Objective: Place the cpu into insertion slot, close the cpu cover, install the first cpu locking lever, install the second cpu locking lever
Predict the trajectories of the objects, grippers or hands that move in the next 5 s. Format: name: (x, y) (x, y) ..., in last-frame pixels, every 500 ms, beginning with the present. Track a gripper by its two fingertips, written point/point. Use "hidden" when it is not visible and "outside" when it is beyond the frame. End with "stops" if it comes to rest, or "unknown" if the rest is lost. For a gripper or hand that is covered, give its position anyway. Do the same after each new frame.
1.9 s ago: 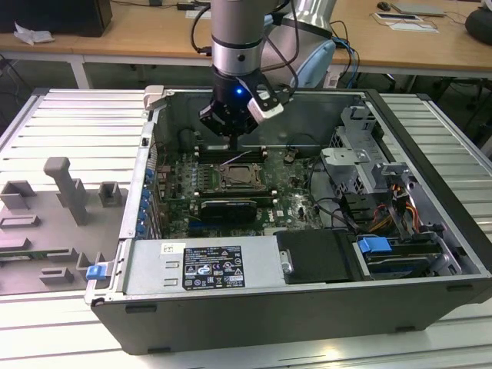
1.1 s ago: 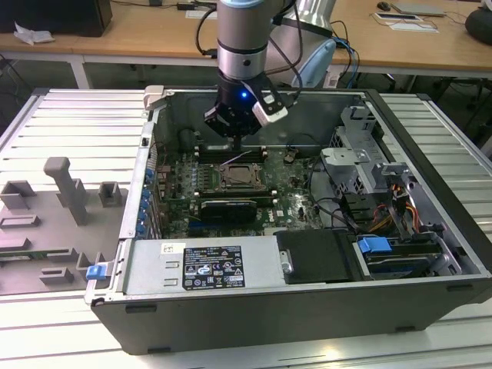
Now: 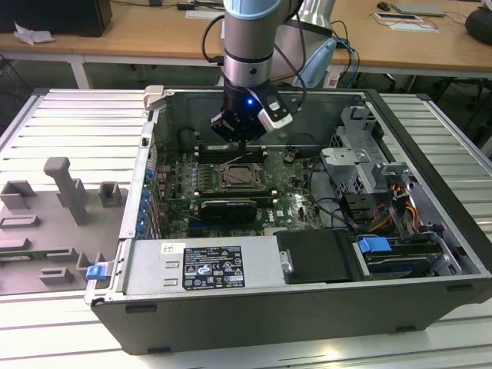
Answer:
gripper: (241, 154)/(241, 154) (243, 155)/(242, 155) (245, 158)/(244, 158) stops

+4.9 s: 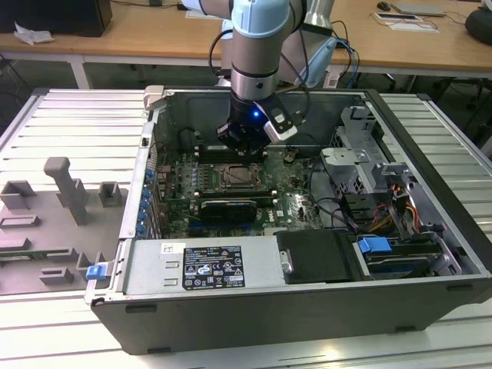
gripper: (246, 162)/(246, 162) (246, 159)/(246, 159) (247, 160)/(246, 160) (247, 160)/(246, 160) (247, 161)/(247, 161) (247, 162)/(247, 162) (248, 150)/(248, 150) (248, 151)/(248, 151) stops

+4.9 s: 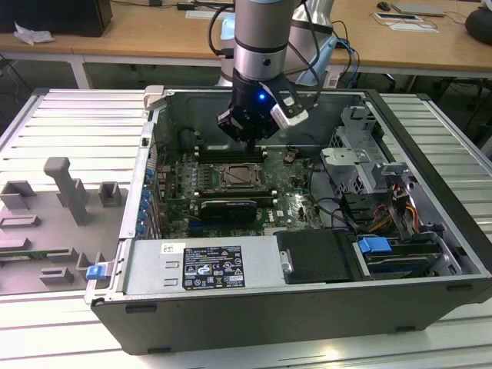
gripper: (249, 154)/(249, 154) (250, 158)/(249, 158) (250, 163)/(250, 163) (250, 170)/(250, 170) (249, 175)/(249, 175) (244, 178)/(244, 178) (235, 183)/(235, 183) (228, 187)/(227, 187) (224, 188)/(224, 188) stops

